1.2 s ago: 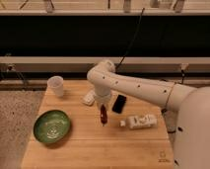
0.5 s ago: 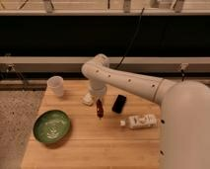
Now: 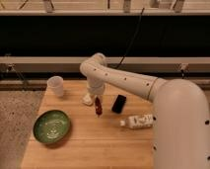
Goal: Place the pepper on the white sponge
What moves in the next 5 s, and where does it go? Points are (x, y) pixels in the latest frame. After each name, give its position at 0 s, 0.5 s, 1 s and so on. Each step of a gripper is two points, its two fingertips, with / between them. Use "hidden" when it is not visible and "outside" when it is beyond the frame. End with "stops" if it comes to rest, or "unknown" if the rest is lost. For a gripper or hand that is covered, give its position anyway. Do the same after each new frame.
dark red pepper: (98, 107) (97, 105) (95, 103) (94, 102) (95, 101) (95, 101) (94, 101) (94, 100) stops
robot's right gripper: (97, 103)/(96, 103) (95, 102)/(93, 102) (92, 100)/(91, 100) (92, 100)/(90, 100) (92, 100)/(90, 100) (94, 100)/(91, 100) (93, 99)/(91, 99) (94, 100)/(89, 100) (95, 100)/(88, 99) stops

